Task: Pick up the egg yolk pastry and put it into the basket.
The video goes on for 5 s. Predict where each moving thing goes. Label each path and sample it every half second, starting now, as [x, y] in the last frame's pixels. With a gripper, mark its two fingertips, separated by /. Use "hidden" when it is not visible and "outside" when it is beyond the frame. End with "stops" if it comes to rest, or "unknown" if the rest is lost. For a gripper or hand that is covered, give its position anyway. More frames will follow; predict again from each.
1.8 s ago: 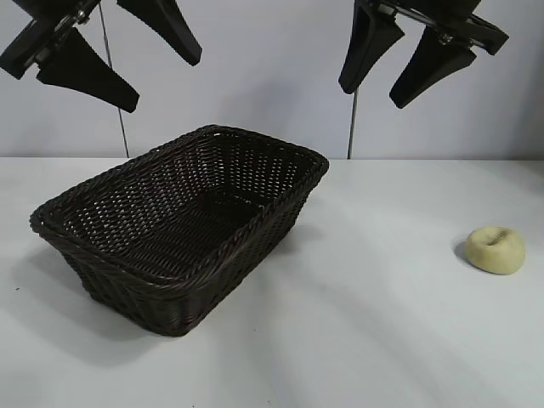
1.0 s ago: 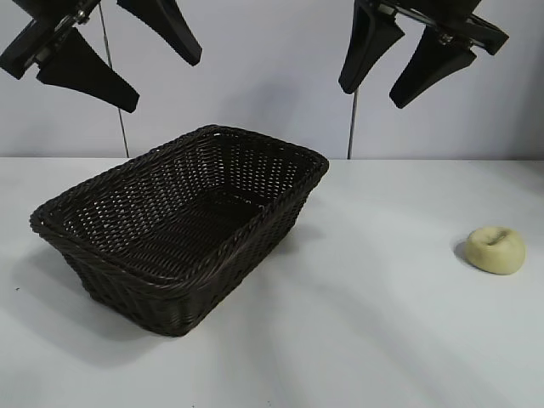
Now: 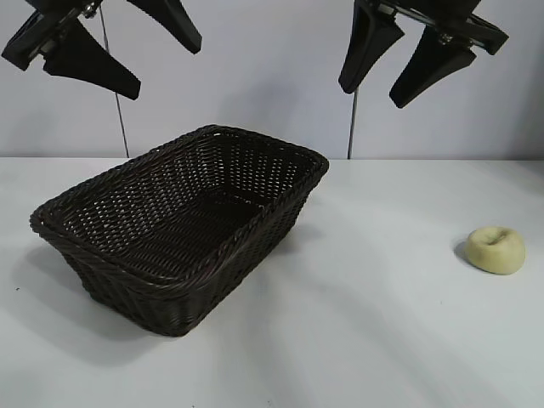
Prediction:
dark wicker basket: [180, 226] [180, 226] [180, 226] [180, 226] [180, 226] [180, 226] [180, 226] [184, 225] [192, 224] [207, 224] [233, 211]
left gripper: [136, 96]/[197, 50] [128, 97]/[191, 46] [63, 130]/[128, 89] [1, 164]/[67, 132] [30, 224]/[96, 173] [60, 276]/[124, 214] [91, 294]/[138, 248] [104, 280]/[124, 257] [99, 273]/[112, 252] [81, 253]/[102, 245] [86, 214]/[114, 218]

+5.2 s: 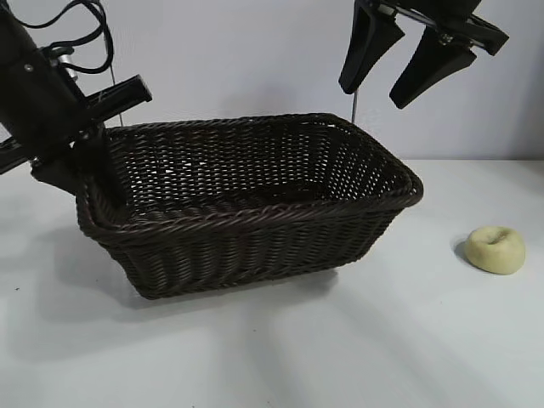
dark wicker basket: [244, 204] [253, 222] [260, 220] [263, 218] [265, 228] [267, 238] stops
left gripper: [92, 197]/[122, 205] [105, 200]/[133, 211] [114, 195]/[144, 207] [114, 194]/[152, 199] [111, 201]/[161, 194] [108, 208]/[170, 189] [110, 161]/[176, 128] [114, 105]/[181, 57] [128, 140]/[192, 87] [122, 143]/[187, 94] [122, 143]/[187, 94]
right gripper: [346, 92]/[397, 106] [346, 92]/[397, 106] [346, 92]/[397, 106] [346, 92]/[397, 106] [346, 92]/[397, 106] [346, 92]/[397, 106] [346, 92]/[397, 106] [346, 92]/[397, 106] [346, 92]/[397, 106] [347, 92]/[398, 106] [365, 101]/[417, 110]

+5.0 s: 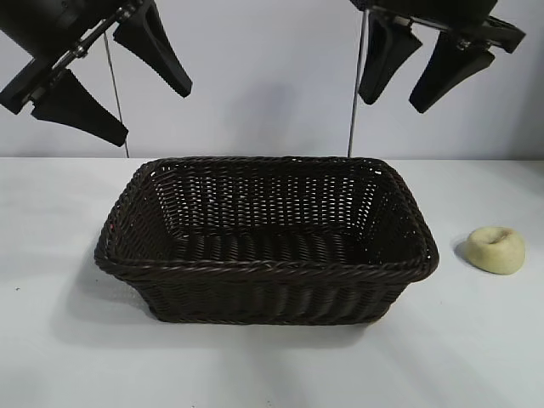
pale yellow egg yolk pastry: [495, 250] [495, 250] [495, 250] [495, 250] [495, 250] [491, 236] [476, 188] [462, 140] [427, 106] [324, 124] [300, 190]
right gripper: [366, 102]/[418, 110] [466, 98]/[520, 110] [484, 132]/[542, 143] [469, 197]/[539, 211] [476, 238]/[542, 245] [474, 239]/[529, 246] [463, 192]/[509, 194] [451, 145]/[489, 143] [419, 112]/[450, 106] [317, 131]/[348, 121] [290, 188]/[322, 180]

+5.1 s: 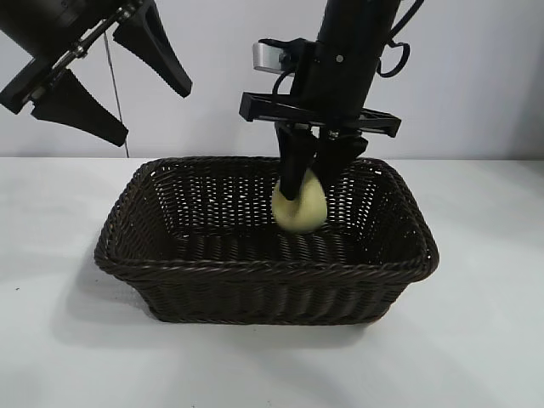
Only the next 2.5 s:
pale yellow egg yolk pastry: [299, 202] [302, 247] stops
right gripper: [289, 199]/[320, 191] [292, 143]/[338, 146] [365, 59]/[411, 69] [378, 69]/[425, 80] [383, 103]/[432, 113] [385, 115]/[434, 123]

